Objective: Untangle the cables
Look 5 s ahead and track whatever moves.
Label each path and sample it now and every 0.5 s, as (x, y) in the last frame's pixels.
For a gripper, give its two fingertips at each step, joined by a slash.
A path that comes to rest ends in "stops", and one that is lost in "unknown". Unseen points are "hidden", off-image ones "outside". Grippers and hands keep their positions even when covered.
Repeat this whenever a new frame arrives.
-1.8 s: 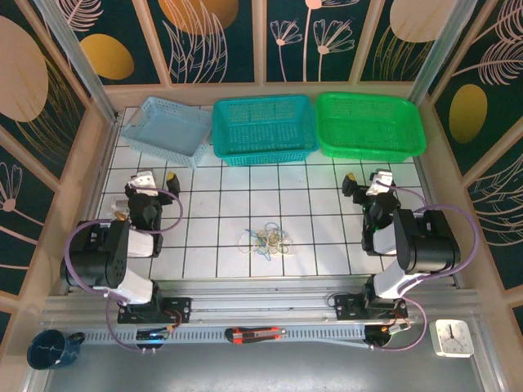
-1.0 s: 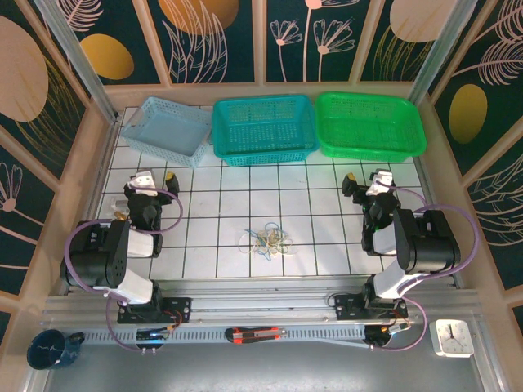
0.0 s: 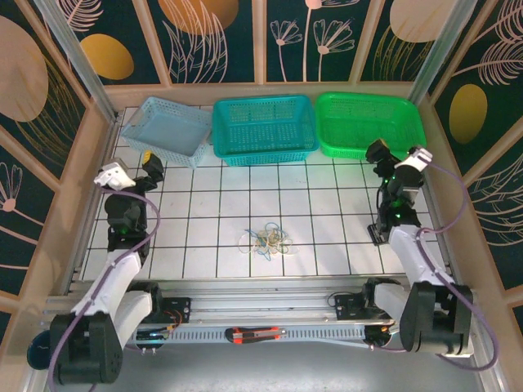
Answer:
white cable: (270, 240) (270, 240) (269, 240) (252, 227) (235, 209) (238, 210) (245, 215) (252, 220) stops
blue cable: (265, 242) (265, 242) (263, 242) (248, 229) (231, 212) (236, 215) (242, 220) (249, 226) stops
tangle of yellow, white and blue cables: (266, 241) (266, 241) (265, 241) (248, 230) (232, 214) (235, 215) (241, 220) (247, 226) stops
robot's left gripper: (117, 162)/(146, 152) (154, 170)/(175, 163) (184, 198)/(206, 190) (179, 202)/(202, 192) (189, 203)/(212, 196) (202, 187)/(228, 182) (225, 192)/(249, 190) (257, 204)/(279, 207) (233, 200)/(259, 201) (226, 211)/(252, 212) (225, 210)/(251, 212)
robot's right gripper: (380, 142)/(403, 159) (309, 193)/(328, 199) (271, 238)/(290, 242) (225, 204)/(241, 209) (251, 184)/(268, 188) (263, 193)/(279, 197) (279, 195)/(297, 200) (291, 190)/(306, 197) (282, 198)/(293, 201) (270, 199)/(281, 200) (270, 200)/(279, 201)

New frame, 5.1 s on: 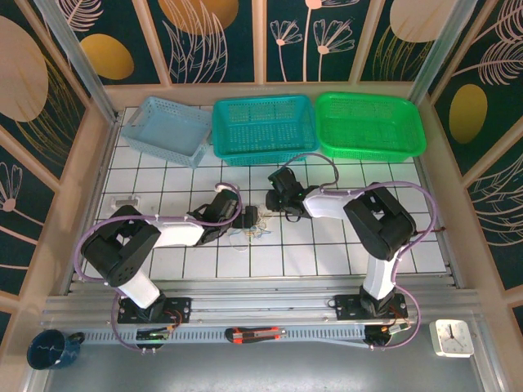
robot's right gripper: (271, 201)/(279, 201) (275, 200)/(275, 200) (275, 189)/(280, 189) (274, 205)/(283, 205) (274, 201)/(283, 200) (274, 204)/(283, 203) (273, 206)/(280, 206) (275, 205)/(283, 205) (272, 209)/(283, 208) (269, 208)/(280, 208) (276, 204)/(276, 204)

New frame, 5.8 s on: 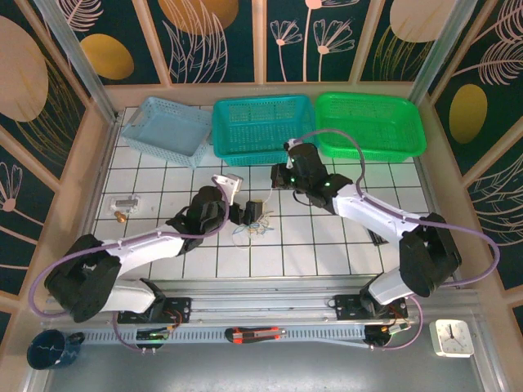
white cable: (261, 214) (264, 200) (266, 177) (284, 146) (312, 118) (313, 123) (284, 127) (281, 136) stops
blue cable: (254, 227) (263, 219) stops
tangle of yellow, white and blue cables: (253, 225) (260, 218) stops
robot's left gripper: (236, 192)/(260, 202) (254, 193)/(270, 200) (253, 206)/(263, 209) (252, 210)/(260, 213) (251, 207)/(262, 211) (242, 193)/(265, 198) (235, 190)/(259, 189) (222, 193)/(247, 188) (221, 193)/(245, 188) (223, 201)/(248, 200) (229, 209)/(255, 210)
robot's right gripper: (274, 172)/(274, 172) (262, 161)/(262, 161) (263, 119)/(263, 119) (313, 71)/(313, 71) (340, 46)/(340, 46) (340, 51)/(340, 51) (302, 72)/(302, 72) (277, 100)/(289, 104) (282, 116)/(294, 119) (278, 213)/(291, 215) (275, 224)/(287, 227)

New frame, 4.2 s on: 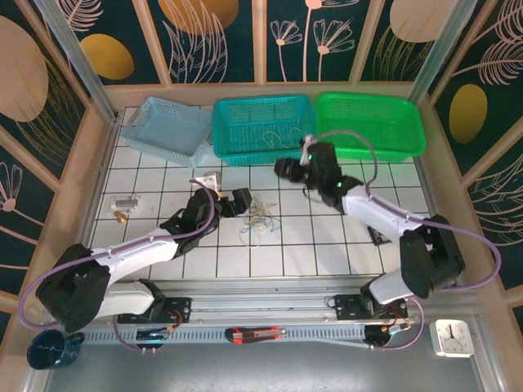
blue cable: (262, 222) (262, 222) (261, 222) (259, 221) (260, 215) (263, 208) (263, 206) (263, 205) stops
robot's left gripper: (221, 194)/(246, 191) (227, 206)/(252, 206) (229, 209)/(254, 211) (230, 213)/(255, 215) (229, 215)/(255, 217) (229, 215)/(254, 217) (225, 215)/(251, 217) (213, 205)/(233, 199) (230, 197)/(240, 189) (240, 200)/(248, 193) (249, 200)/(255, 194)
robot's right gripper: (277, 164)/(288, 166) (279, 223)/(291, 225) (274, 224)/(284, 227) (275, 223)/(275, 223) (266, 196)/(266, 196) (270, 180)/(270, 180) (272, 184)/(272, 184) (275, 188)/(275, 188) (279, 190)/(279, 190) (278, 187)/(278, 187) (277, 186)/(277, 186)

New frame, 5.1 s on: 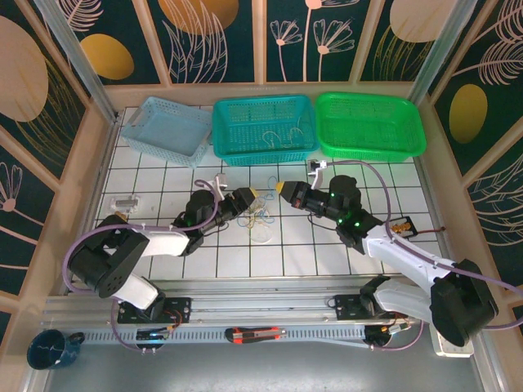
blue cable: (264, 202) (264, 202) (264, 203) (264, 199) (264, 194) (266, 179) (253, 128) (229, 62) (203, 51) (185, 64) (175, 79)
tangle of yellow, white and blue cables: (256, 216) (256, 216) (256, 216) (257, 216) (257, 216) (260, 216) (265, 216) stops
robot's left gripper: (250, 198)/(256, 193) (253, 198)/(257, 194) (254, 189)/(254, 189) (252, 170)/(252, 170) (254, 156)/(254, 156) (256, 138)/(256, 138) (242, 71)/(242, 71) (205, 13)/(205, 13) outside (163, 1)/(163, 1) (139, 7)/(139, 7)
robot's right gripper: (277, 186)/(277, 186) (278, 187)/(278, 187) (279, 192)/(279, 192) (279, 195)/(288, 197) (271, 202)/(285, 200) (264, 201)/(273, 201) (271, 204)/(276, 204) (270, 207)/(276, 208) (268, 211)/(276, 212) (255, 197)/(269, 197) (259, 195)/(275, 194)

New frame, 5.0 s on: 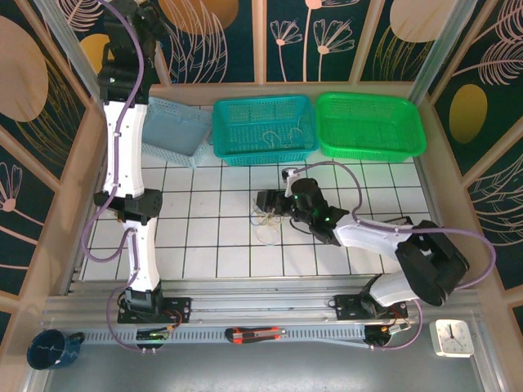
blue cable: (175, 79) (176, 114) (175, 128) (171, 131) stops
robot's left gripper: (140, 7)/(140, 7) (154, 38)/(154, 38) (146, 61)/(163, 55) (127, 62)/(158, 49) (121, 80)/(151, 65) (140, 145)/(165, 130) (165, 192)/(184, 183) (181, 204)/(198, 195) (201, 212)/(220, 205) (219, 207)/(241, 204) (215, 204)/(238, 200)
robot's right gripper: (259, 195)/(274, 194) (268, 189)/(284, 188) (274, 186)/(290, 186) (277, 189)/(293, 189) (277, 190)/(293, 190) (273, 197)/(288, 196) (273, 203)/(287, 202) (253, 191)/(266, 190) (265, 202)/(276, 200) (281, 230)/(289, 229) (275, 240)/(282, 239)

